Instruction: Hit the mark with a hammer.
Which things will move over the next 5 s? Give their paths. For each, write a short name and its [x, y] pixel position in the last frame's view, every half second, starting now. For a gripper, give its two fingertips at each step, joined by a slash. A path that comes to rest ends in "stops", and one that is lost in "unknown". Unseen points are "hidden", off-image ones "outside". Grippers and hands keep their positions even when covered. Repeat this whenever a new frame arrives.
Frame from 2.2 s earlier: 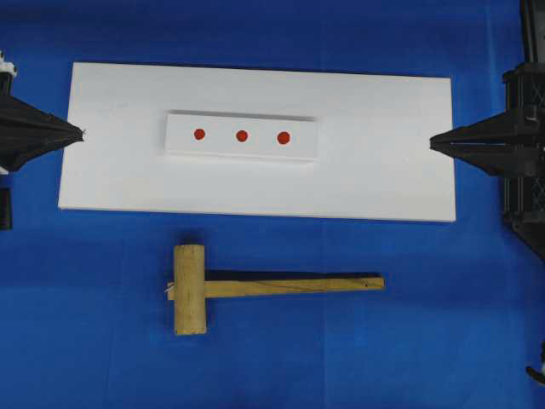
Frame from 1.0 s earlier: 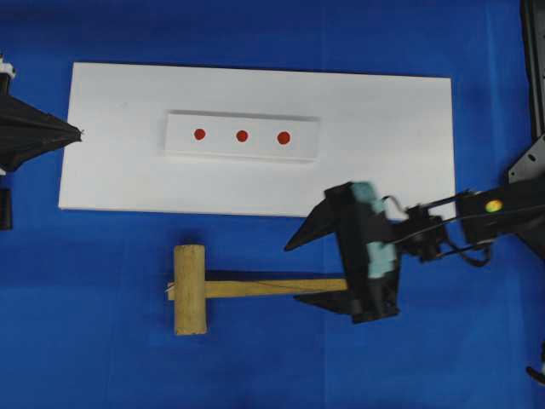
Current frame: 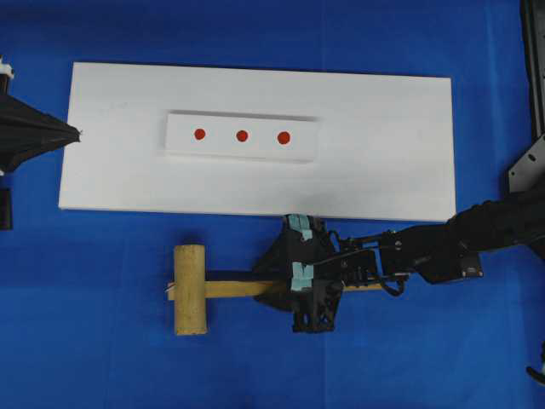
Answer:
wooden mallet: [275, 288] [279, 279] [282, 271] [276, 213] [274, 155] [270, 141] [264, 134] [261, 132] stops
left gripper: [80, 131]/[80, 140] [78, 131]/[78, 139] [75, 131]/[75, 139] [76, 131]/[76, 139] [76, 131]/[76, 139] [76, 131]/[76, 139] [75, 131]/[75, 139] [79, 133]/[79, 140] [101, 114]/[96, 161] [138, 100]/[142, 148] [175, 95]/[179, 136]
right gripper: [252, 271]/[254, 298] [257, 268]/[258, 289] [257, 260]/[260, 281] [253, 204]/[254, 222] [255, 146]/[254, 166] [246, 130]/[249, 150] [237, 117]/[243, 140] [234, 114]/[242, 138] stops

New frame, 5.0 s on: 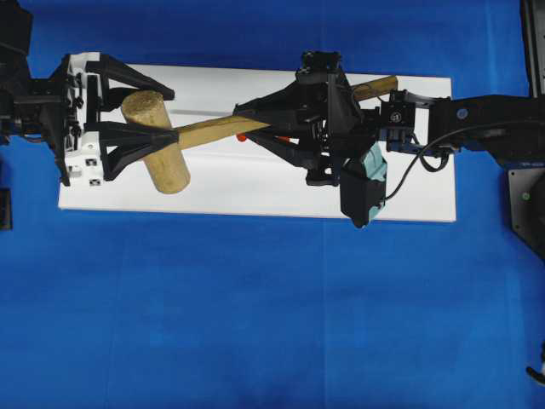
wooden mallet: [261, 129] [261, 127] [260, 126] [255, 128] [250, 138] [247, 147] [246, 152] [245, 155] [245, 158] [273, 161] [282, 147]
left gripper: [175, 95]/[179, 136] [176, 98]/[179, 133] [177, 100]/[179, 130] [176, 102]/[178, 136] [175, 118]/[175, 156] [174, 125]/[173, 163] [174, 127]/[172, 170] [174, 127]/[172, 177] [173, 126]/[170, 183] [122, 116]/[119, 175] [91, 112]/[87, 170]
right gripper: [233, 110]/[243, 135] [234, 109]/[243, 133] [237, 110]/[246, 139] [249, 121]/[259, 171] [254, 129]/[262, 178] [249, 136]/[255, 183] [248, 140]/[252, 179] [248, 145]/[250, 171] [248, 150]/[248, 164] [275, 153]/[273, 169] [285, 140]/[281, 156]

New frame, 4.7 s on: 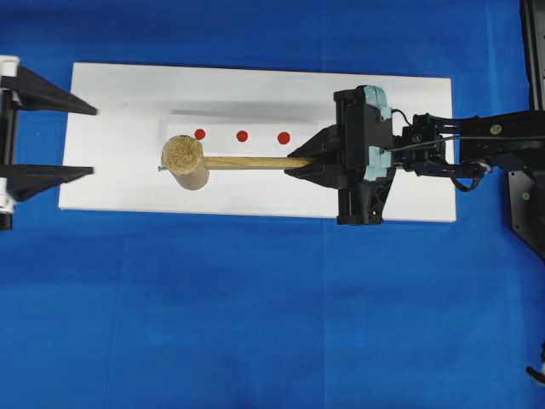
wooden mallet: [286, 163] [279, 135] [281, 134] [283, 132] [313, 125] [328, 128] [346, 130] [373, 140] [367, 145] [366, 132] [294, 137]
left gripper: [97, 112]/[94, 170] [86, 112]/[83, 170] stops
right gripper: [288, 155]/[284, 172] [284, 129]/[278, 144] [284, 128]/[278, 143] [284, 127]/[278, 142] [313, 120]/[307, 136] [328, 122]/[322, 138] [346, 125]/[340, 141] [371, 134]/[364, 149] [366, 140]/[359, 154] [364, 127]/[358, 143] [297, 130]/[291, 146]

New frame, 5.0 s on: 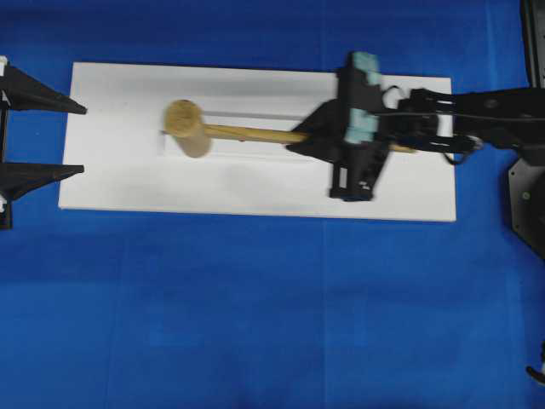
wooden mallet: [288, 137] [250, 140] [249, 142] [249, 142] [249, 140] [248, 144] [247, 148] [243, 153] [238, 158] [237, 163] [236, 169]
left gripper: [87, 111]/[84, 169] [87, 111]/[84, 169] [122, 109]/[123, 164] [162, 104]/[165, 159] [169, 106]/[173, 144] [166, 108]/[170, 142] [162, 110]/[167, 140] [157, 119]/[161, 136] [152, 130]/[155, 133] [150, 132]/[156, 137] [148, 134]/[157, 140]
right gripper: [291, 130]/[285, 147] [252, 134]/[248, 150] [252, 136]/[248, 152] [252, 136]/[248, 153] [252, 134]/[247, 150] [249, 133]/[246, 162] [246, 132]/[245, 174] [241, 133]/[243, 182] [235, 138]/[240, 184] [232, 146]/[236, 182] [228, 154]/[231, 179]

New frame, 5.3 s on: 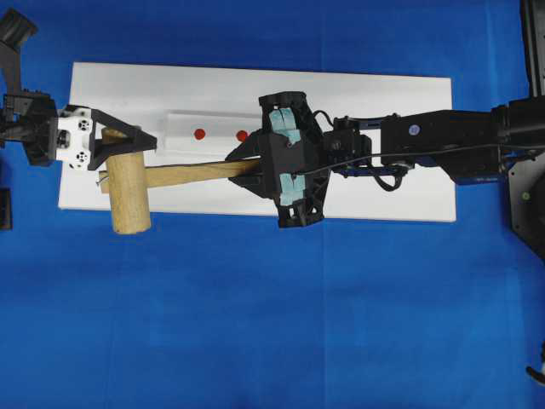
wooden mallet: [236, 172] [249, 177] [262, 178] [272, 176] [283, 174] [274, 223] [263, 269] [260, 271] [262, 276] [263, 286] [266, 285]
left gripper: [146, 135]/[158, 142] [147, 133]/[148, 137] [134, 126]/[136, 140] [125, 119]/[127, 150] [115, 112]/[117, 159] [112, 111]/[115, 161] [112, 111]/[114, 162] stops
right gripper: [226, 158]/[228, 178] [238, 163]/[242, 183] [252, 165]/[255, 184] [262, 164]/[264, 183] [273, 163]/[274, 182] [266, 210]/[267, 230] [256, 255]/[258, 275] [254, 259]/[255, 277] [256, 266]/[257, 285] [261, 274]/[262, 293] [265, 271]/[266, 294]

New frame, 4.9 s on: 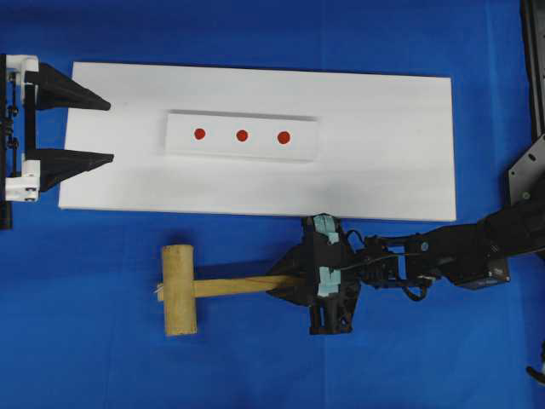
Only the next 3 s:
left gripper: [111, 107]/[113, 158] [111, 107]/[113, 158] [110, 107]/[113, 157] [107, 107]/[110, 157] [105, 106]/[107, 158] [86, 109]/[87, 163] [58, 114]/[56, 172]
right gripper: [265, 273]/[266, 292] [265, 261]/[268, 301] [266, 242]/[272, 291] [273, 158]/[275, 209] [295, 112]/[296, 164] [364, 106]/[363, 159] [454, 112]/[453, 168]

